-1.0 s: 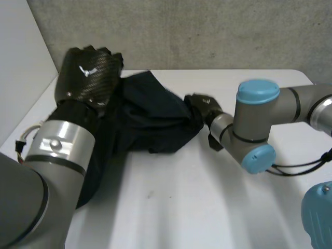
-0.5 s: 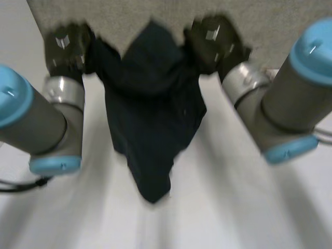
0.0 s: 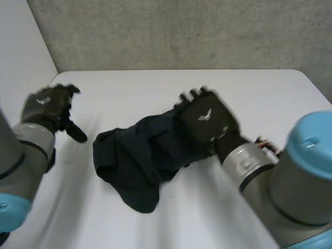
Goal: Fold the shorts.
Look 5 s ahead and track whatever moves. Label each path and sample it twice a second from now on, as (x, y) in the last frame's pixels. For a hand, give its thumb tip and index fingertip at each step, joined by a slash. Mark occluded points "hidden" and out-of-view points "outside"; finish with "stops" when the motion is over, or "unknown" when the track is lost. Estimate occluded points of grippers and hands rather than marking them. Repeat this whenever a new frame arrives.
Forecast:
dark navy shorts: (150, 153) (167, 154) (161, 153) (153, 121) (161, 139) (159, 31) (162, 120) (167, 135) (169, 135) (169, 131) (175, 142)
left robot hand: (85, 140)/(79, 91) (144, 141)/(152, 107) (126, 156)/(128, 137) (116, 72)/(122, 54) (118, 88)/(122, 76) (101, 25)/(101, 22) (125, 128)/(125, 113) (104, 155)/(110, 135) (106, 185)/(122, 149) (99, 164)/(107, 141) (105, 159)/(108, 145)
right robot hand: (185, 131)/(176, 106) (224, 169)/(214, 112) (212, 152)/(207, 134) (226, 64)/(218, 49) (207, 84)/(201, 74) (225, 26)/(221, 24) (205, 137)/(199, 126) (223, 157)/(216, 145) (230, 151)/(223, 139) (236, 146)/(230, 134) (240, 157)/(234, 145)

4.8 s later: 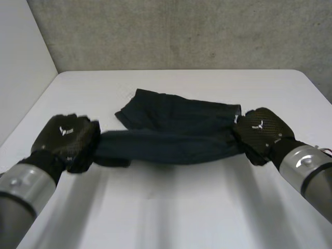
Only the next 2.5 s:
dark navy shorts: (169, 129) (185, 161) (178, 3) (178, 71) (178, 140) (178, 182)
left robot hand: (95, 150)/(98, 136) (119, 171)/(122, 157) (83, 0)/(83, 0) (92, 79)/(92, 66) (101, 158)/(101, 133) (106, 205)/(106, 173)
right robot hand: (240, 143)/(234, 131) (240, 177)/(234, 165) (265, 0)/(259, 0) (256, 81)/(251, 77) (248, 162)/(242, 154) (243, 211)/(237, 200)

